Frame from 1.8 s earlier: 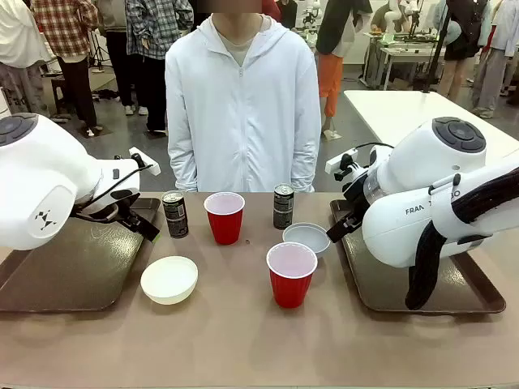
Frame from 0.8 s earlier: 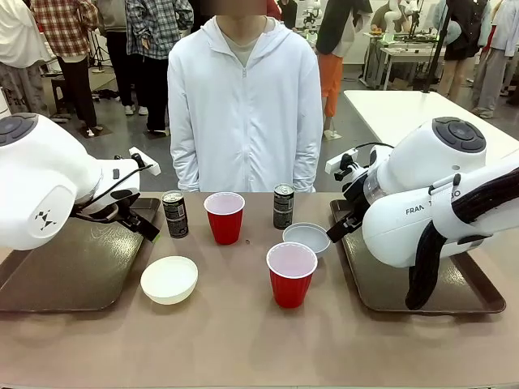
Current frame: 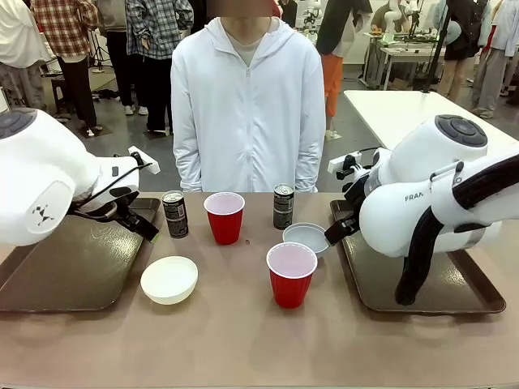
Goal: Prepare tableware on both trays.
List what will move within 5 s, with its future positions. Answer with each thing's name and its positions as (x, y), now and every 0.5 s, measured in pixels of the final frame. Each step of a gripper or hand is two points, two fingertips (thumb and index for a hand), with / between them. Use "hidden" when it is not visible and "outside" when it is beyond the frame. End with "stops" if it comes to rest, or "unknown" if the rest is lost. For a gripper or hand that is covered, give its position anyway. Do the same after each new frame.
red plastic cup: (225, 217) (225, 217) (225, 217) (225, 217) (225, 217) (225, 217) (225, 217) (224, 218) (223, 208) (229, 150) (251, 86)
hand on the right: outside outside outside outside outside outside (283, 183)/(289, 194) (249, 197)/(260, 208) (222, 199)/(236, 212) (221, 149)/(235, 170) (236, 91)/(250, 104)
robot's left gripper: (155, 239)/(128, 222) (125, 250)/(98, 232) (111, 256)/(84, 238) (101, 213)/(86, 221) (43, 214)/(40, 237) (7, 211)/(3, 236) (7, 214)/outside (7, 214)/(0, 237) (21, 209)/(5, 229) (76, 201)/(34, 205) (135, 256)/(92, 246)
robot's right gripper: (358, 228)/(329, 242) (399, 247)/(363, 256) (408, 256)/(370, 265) (408, 239)/(389, 219) (464, 253)/(455, 222) (498, 263)/(492, 229) (503, 265)/(495, 232) stops

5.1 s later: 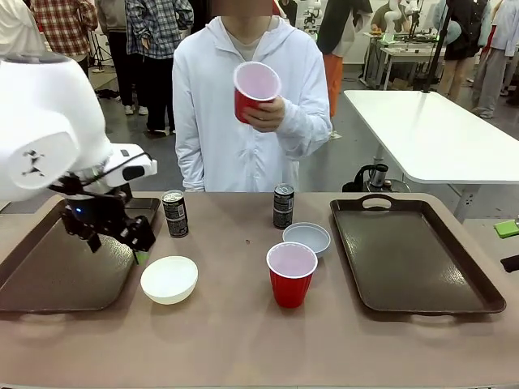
red plastic cup: (256, 92) (407, 191) (419, 206) stops
black drink can: (175, 214) (175, 214) (175, 214) (175, 214) (175, 214) (175, 214) (175, 214) (175, 214) (175, 214) (168, 204) (107, 194)
white bowl: (170, 280) (170, 280) (170, 280) (170, 280) (169, 280) (166, 281) (164, 280) (146, 261) (105, 231) (67, 216) (54, 244)
hand on the left: outside outside outside outside outside outside outside (209, 182)/(204, 191) (192, 200)/(167, 210) (180, 192)/(156, 198) (114, 185)/(92, 189)
hand on the right: (243, 93)/(259, 105) (384, 186)/(414, 190) (390, 203)/(420, 200) outside outside outside outside outside outside outside outside
robot's left gripper: (142, 261)/(100, 250) (164, 261)/(127, 254) (165, 271)/(133, 265) (157, 280)/(141, 277) (152, 280)/(146, 278) (148, 280)/(144, 279) (143, 272)/(139, 271) (124, 253)/(120, 252) (85, 226)/(81, 227) (42, 213)/(38, 214) (41, 236)/(37, 236)

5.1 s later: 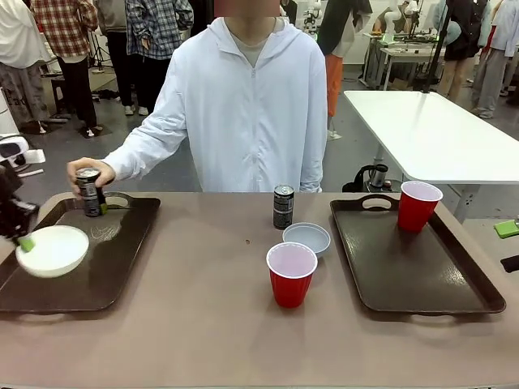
black drink can: (92, 192) (83, 213) stops
white bowl: (52, 251) (16, 272) (29, 269) (65, 260) (81, 259) stops
hand on the left: (98, 184)/(76, 187) (84, 198)/(67, 205) (74, 165)/(68, 174) outside outside outside outside outside outside outside outside
hand on the right: outside outside outside outside outside outside outside outside (282, 179)/(288, 189) (277, 184)/(282, 194) (272, 189)/(277, 199)
robot's left gripper: (32, 246)/(28, 247) outside outside (50, 253)/(46, 253) (60, 261)/(56, 262) (69, 258)/(45, 262) (58, 255)/(21, 257) (40, 248)/outside (41, 249)/outside (39, 241)/(1, 242) outside
robot's right gripper: (504, 266)/(496, 233) (504, 266)/(496, 233) (504, 266)/(496, 233) (504, 266)/(496, 233) (504, 266)/(496, 233) (504, 266)/(496, 233) (504, 266)/(496, 233) (504, 266)/(496, 233) (504, 266)/(496, 233) (503, 256)/(493, 224) (469, 206)/(444, 178)

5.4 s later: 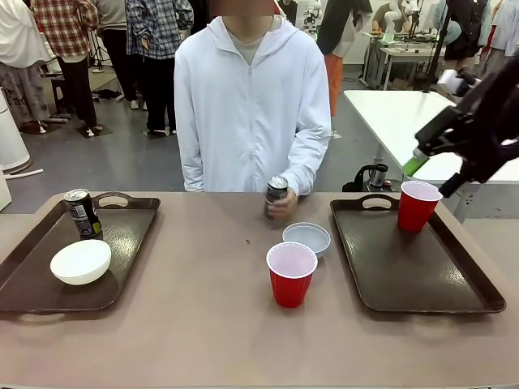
red plastic cup: (291, 274) (291, 274) (291, 274) (291, 274) (291, 274) (291, 274) (291, 274) (291, 274) (291, 274) (291, 274) (288, 262)
black drink can: (276, 199) (253, 143) (250, 111) (330, 177) (377, 218) stops
hand on the right: (268, 193)/(272, 203) (244, 140)/(245, 148) (240, 110)/(240, 116) (317, 176)/(332, 179) (360, 211)/(384, 208) (355, 203)/(379, 194) outside outside outside outside outside
robot's right gripper: (440, 192)/(403, 173) (425, 181)/(380, 171) (416, 185)/(373, 178) (399, 206)/(357, 205) (496, 232)/(437, 232) (473, 231)/(419, 230) (467, 227)/(414, 226) (458, 227)/(406, 227) (400, 229)/(357, 234) (379, 221)/(340, 226) (381, 230)/(343, 235)

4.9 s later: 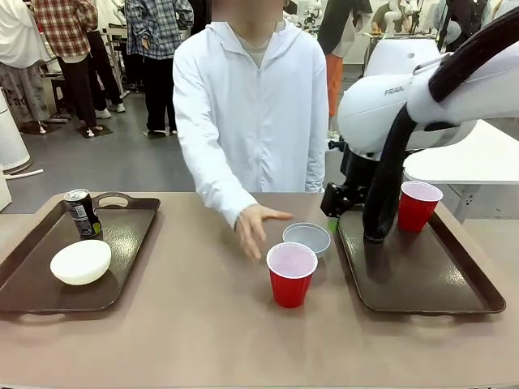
red plastic cup: (291, 274) (276, 216) (253, 146) (209, 97) (146, 172) (118, 206) stops
hand on the left: (292, 216)/(264, 241) (273, 179)/(258, 213) (247, 132)/(248, 168) (195, 94)/(210, 112) (155, 160)/(129, 165) (144, 175)/(113, 177) outside outside outside outside outside
robot's right gripper: (369, 223)/(332, 228) (467, 269)/(427, 279) (464, 270)/(425, 280) (464, 268)/(425, 278) (393, 229)/(356, 240) (357, 215)/(319, 223) (352, 216)/(315, 222) (346, 222)/(309, 227) (340, 230)/(305, 233) (329, 238)/(317, 239) (325, 239)/(322, 240)

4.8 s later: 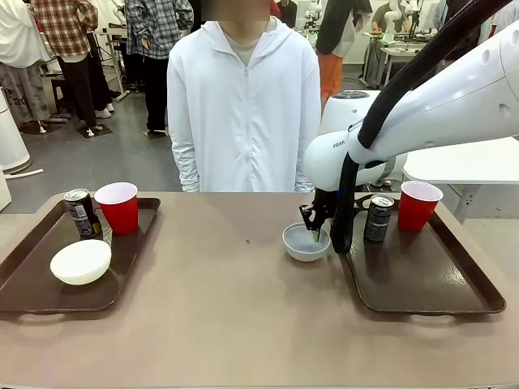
grey-blue bowl: (307, 241) (303, 240) (316, 239) (361, 249) (405, 262) (401, 263) stops
robot's right gripper: (325, 240)/(322, 240) (323, 238)/(322, 238) (333, 232)/(331, 232) (387, 248)/(385, 249) (434, 254)/(432, 254) (425, 257)/(423, 257) (424, 255)/(411, 258) (444, 244)/(410, 249) (471, 225)/(425, 229) (468, 229)/(423, 233) (468, 229)/(423, 233)

